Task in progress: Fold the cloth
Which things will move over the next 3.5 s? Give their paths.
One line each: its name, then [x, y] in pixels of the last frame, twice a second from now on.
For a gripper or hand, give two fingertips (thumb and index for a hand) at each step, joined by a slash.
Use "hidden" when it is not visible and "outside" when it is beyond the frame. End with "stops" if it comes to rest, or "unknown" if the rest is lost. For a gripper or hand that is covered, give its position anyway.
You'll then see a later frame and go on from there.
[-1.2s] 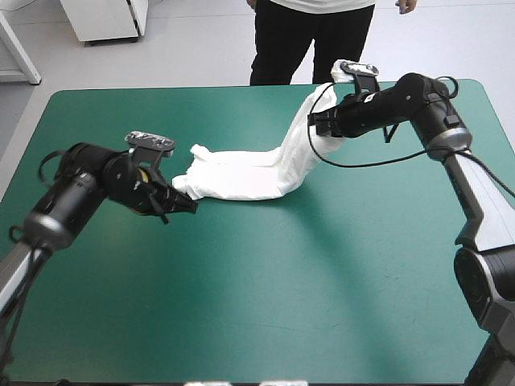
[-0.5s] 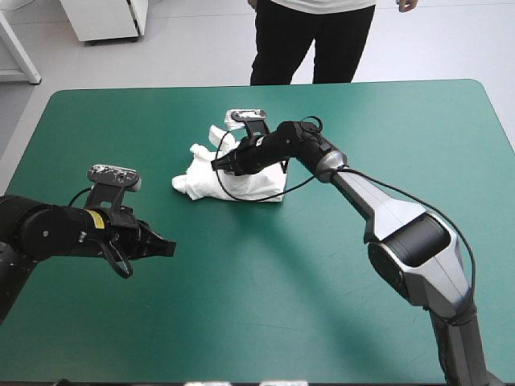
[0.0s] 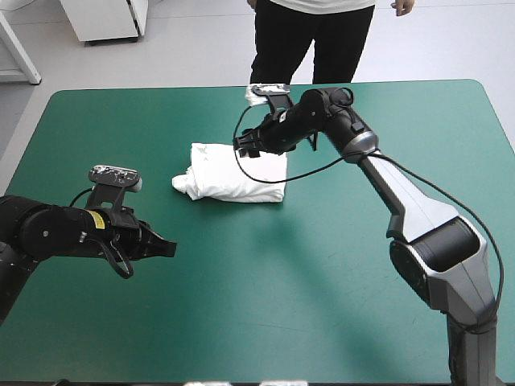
white cloth: [234, 173] [234, 173] [234, 173] [238, 172] [273, 170] [343, 182] [410, 201] [451, 213]
right gripper: [234, 141]/[241, 154] [273, 138]/[283, 156] [268, 147]/[277, 166] [266, 154]/[273, 172] [295, 157]/[299, 163] [366, 181]/[370, 187] [431, 199]/[435, 205] [472, 211]/[475, 216]
hand on the right: [392, 6]/[398, 15] [392, 7]/[398, 18] [391, 8]/[397, 19] [389, 9]/[396, 20] [388, 11]/[393, 22] [384, 16]/[390, 25] stops

